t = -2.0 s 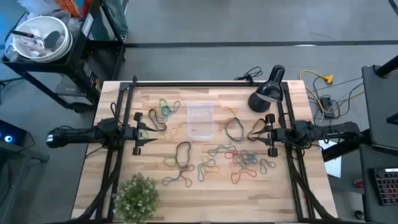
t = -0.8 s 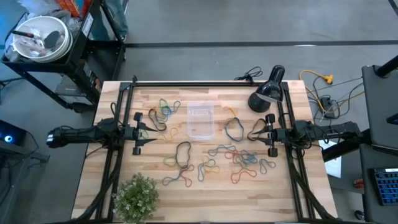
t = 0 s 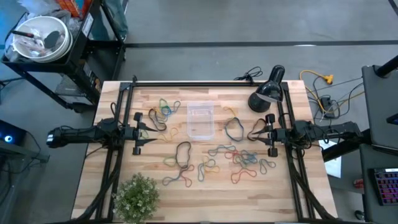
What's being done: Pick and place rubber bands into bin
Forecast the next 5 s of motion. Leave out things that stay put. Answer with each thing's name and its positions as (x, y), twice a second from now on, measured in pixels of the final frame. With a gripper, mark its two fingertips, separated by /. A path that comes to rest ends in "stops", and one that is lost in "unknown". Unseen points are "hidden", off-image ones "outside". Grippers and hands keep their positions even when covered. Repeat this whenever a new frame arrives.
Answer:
robot's left gripper: (159, 133)/(158, 140) (159, 133)/(158, 140) (159, 133)/(158, 140) (159, 133)/(158, 140) (159, 133)/(158, 140) (159, 133)/(158, 140) (159, 133)/(158, 140) (155, 129)/(154, 135) (153, 124)/(153, 131) stops

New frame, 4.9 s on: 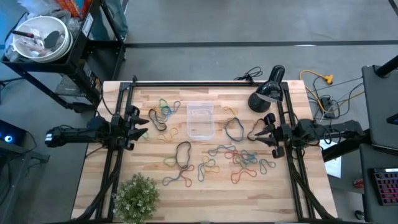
robot's left gripper: (152, 123)/(151, 129) (158, 129)/(156, 136) (160, 133)/(159, 139) stops
robot's right gripper: (255, 138)/(254, 135) (243, 142)/(243, 139) (235, 143)/(235, 141) (233, 142)/(235, 139) (234, 142)/(236, 137) (234, 140)/(236, 135) (234, 141)/(235, 137) (234, 140)/(235, 138) (236, 140)/(236, 140) (226, 137)/(226, 137) (216, 126)/(216, 126)

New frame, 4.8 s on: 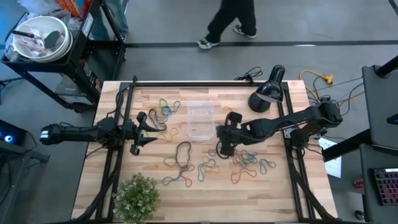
black rubber band: (157, 120) (157, 120) (157, 120) (157, 120) (157, 120) (157, 120) (157, 120) (157, 120) (157, 120) (161, 121) (169, 124)
robot's left gripper: (160, 133)/(159, 139) (160, 133)/(159, 139) (161, 133)/(160, 139) (161, 133)/(160, 139) (164, 130)/(165, 136) (164, 127)/(165, 132) (163, 128)/(165, 133) (162, 126)/(164, 130) (163, 129)/(164, 130) (168, 130)/(168, 130) (179, 123)/(179, 123)
robot's right gripper: (220, 131)/(220, 131) (210, 120)/(210, 120) (202, 120)/(202, 120) (201, 127)/(201, 122) (220, 132)/(219, 127) (234, 133)/(234, 128) (241, 133)/(241, 128) (241, 133)/(241, 129) (242, 134)/(242, 130) (240, 134)/(241, 131) (238, 134)/(238, 131)

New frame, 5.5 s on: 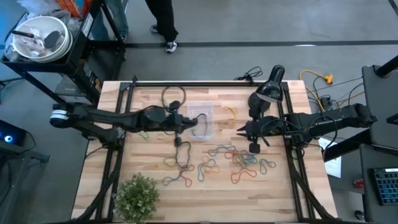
black rubber band: (177, 127) (198, 127) (200, 125) (205, 126) (208, 126) (209, 125) (208, 125) (208, 125) (208, 127) (205, 126) (202, 127)
robot's left gripper: (197, 123)/(197, 123) (205, 120)/(205, 120) (203, 119)/(203, 119) (200, 117)/(201, 123) (195, 122)/(195, 129) (191, 123)/(192, 130) (191, 125)/(191, 132) (190, 127)/(191, 134) (190, 128)/(190, 135) (188, 129)/(189, 135) (182, 131)/(183, 138)
robot's right gripper: (237, 134)/(237, 131) (237, 134)/(237, 132) (237, 134)/(237, 132) (236, 134)/(236, 131) (235, 140)/(235, 137) (224, 131)/(225, 129) (220, 133)/(221, 127) (216, 132)/(218, 124) (219, 123)/(219, 123) (205, 120)/(205, 120) (199, 129)/(199, 126)

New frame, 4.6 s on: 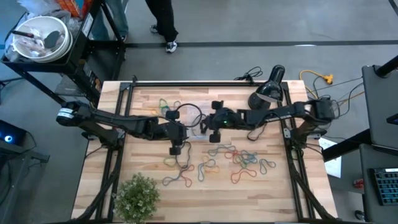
black rubber band: (183, 154) (183, 154) (183, 154) (183, 154) (183, 154) (183, 154) (183, 154) (183, 154) (183, 154) (185, 147) (189, 135)
robot's left gripper: (188, 130)/(188, 136) (181, 131)/(182, 137) (179, 133)/(180, 139) (179, 138)/(180, 144) (180, 138)/(181, 144) (182, 139)/(183, 145) (182, 140)/(183, 144) (182, 140)/(182, 140) (183, 142)/(183, 142) (189, 134)/(189, 134) (197, 115)/(197, 115)
robot's right gripper: (202, 121)/(202, 121) (199, 128)/(199, 124) (200, 121)/(201, 113) (219, 138)/(218, 131) (235, 147)/(234, 140) (238, 148)/(237, 141) (237, 149)/(237, 141) (237, 149)/(237, 142) (236, 141)/(237, 133) stops

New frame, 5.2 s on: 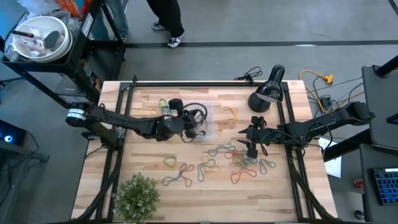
black rubber band: (190, 131) (196, 127) (199, 125) (200, 124) (201, 123) stops
robot's left gripper: (196, 109)/(196, 109) (199, 113)/(199, 113) (200, 114)/(200, 114) (199, 115)/(199, 115) (199, 115)/(199, 116) (198, 112)/(200, 118) (195, 110)/(197, 117) (190, 116)/(192, 123) (186, 121)/(187, 128) stops
robot's right gripper: (237, 140)/(238, 133) (237, 140)/(238, 133) (237, 140)/(239, 133) (237, 140)/(239, 133) (237, 140)/(239, 133) (237, 140)/(239, 133) (240, 145)/(241, 138) (245, 142)/(246, 136) (249, 143)/(252, 137) (250, 140)/(254, 135) (250, 140)/(252, 138)

